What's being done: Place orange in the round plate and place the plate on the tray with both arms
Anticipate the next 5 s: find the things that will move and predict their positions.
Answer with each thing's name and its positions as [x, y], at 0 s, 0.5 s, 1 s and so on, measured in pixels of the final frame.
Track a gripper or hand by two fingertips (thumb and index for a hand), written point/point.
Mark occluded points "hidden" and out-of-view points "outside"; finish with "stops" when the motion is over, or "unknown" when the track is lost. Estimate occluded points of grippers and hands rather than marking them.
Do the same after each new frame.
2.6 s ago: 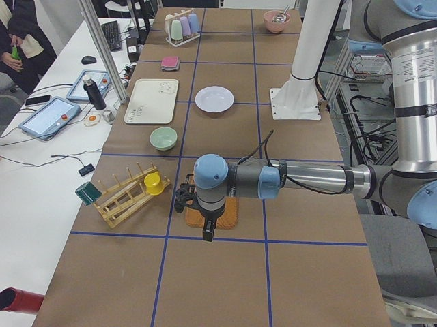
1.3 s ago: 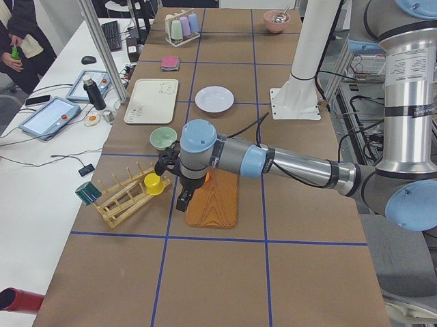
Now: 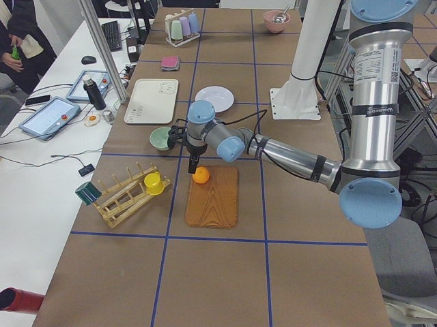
orange: [201, 175] [201, 174] [202, 173] [202, 172] [202, 172] [202, 173] [201, 168] [201, 159] [199, 130] [197, 99] [204, 94]
robot's left gripper: [193, 172]/[197, 154] [200, 172]/[203, 156] [199, 175]/[202, 160] [193, 180]/[197, 164] [195, 180]/[198, 164] [196, 181]/[200, 166] [198, 182]/[202, 167] [198, 171]/[201, 158] [192, 135]/[194, 123] [196, 108]/[196, 98] [204, 101]/[204, 92]

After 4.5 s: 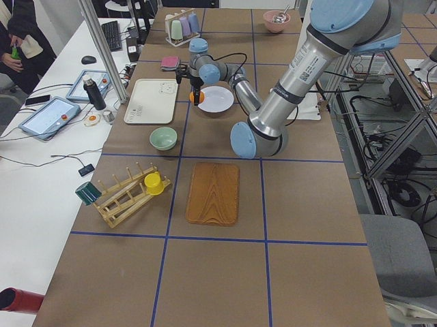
orange: [197, 97] [205, 94] [209, 94] [212, 97] stops
robot's left gripper: [196, 107]/[196, 97] [205, 101]/[205, 92] [212, 103]/[212, 94] [212, 100]/[212, 89] [195, 108]/[199, 97] [167, 146]/[178, 133] [162, 200]/[176, 182] [167, 213]/[180, 193] [172, 215]/[184, 194] stops
robot's right gripper: [212, 10]/[211, 5] [211, 12]/[210, 8] [211, 15]/[210, 10] [210, 18]/[210, 14] [209, 21]/[211, 20] [209, 29]/[213, 31] [216, 51]/[221, 54] [227, 77]/[231, 81] [225, 86]/[230, 89] [225, 90]/[228, 92] [223, 92]/[226, 94]

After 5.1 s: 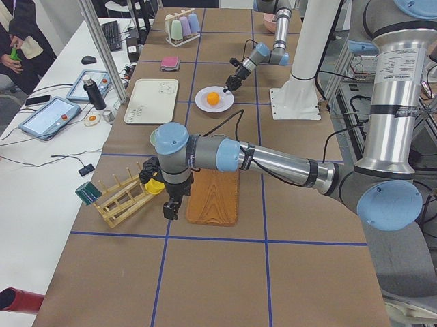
orange: [213, 99] [203, 92] [193, 86] [183, 79] [169, 83] [153, 88] [149, 91] [152, 94] [155, 96] stops
white round plate: [214, 99] [206, 92] [198, 85] [190, 78] [175, 82] [160, 87] [156, 91] [159, 94] [162, 97] stops
human hand on the right: [11, 45]/[15, 48] [10, 45]/[14, 48] [10, 45]/[14, 48] [9, 45]/[13, 48] [10, 45]/[14, 48] [11, 45]/[15, 48] [11, 45]/[15, 49] [10, 45]/[15, 49] [10, 45]/[15, 49] [6, 41]/[10, 44] [4, 34]/[7, 39]
robot's left gripper: [174, 218]/[186, 197] [179, 219]/[190, 198] [187, 221]/[198, 199] [190, 219]/[201, 198] [190, 219]/[201, 197] [190, 219]/[200, 197] [189, 218]/[199, 196] [190, 219]/[200, 197] [192, 221]/[202, 198] [195, 220]/[203, 197] [198, 225]/[206, 201]
robot's right gripper: [223, 93]/[226, 95] [222, 92]/[223, 93] [218, 85]/[218, 85] [204, 72]/[204, 72] [175, 69]/[176, 70] [165, 79]/[165, 80] [171, 89]/[172, 89] [176, 86]/[183, 88] [177, 66]/[184, 61] [177, 35]/[179, 27] [193, 9]/[191, 2]

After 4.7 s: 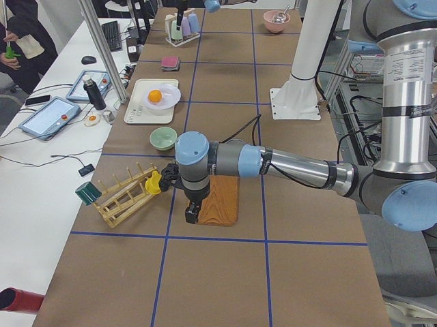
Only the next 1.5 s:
robot's left gripper: [195, 221]/[204, 198] [199, 226]/[207, 203] [201, 232]/[209, 208] [203, 232]/[210, 208]
robot's right gripper: [181, 24]/[181, 16] [201, 4]/outside [219, 2]/outside [222, 3]/outside

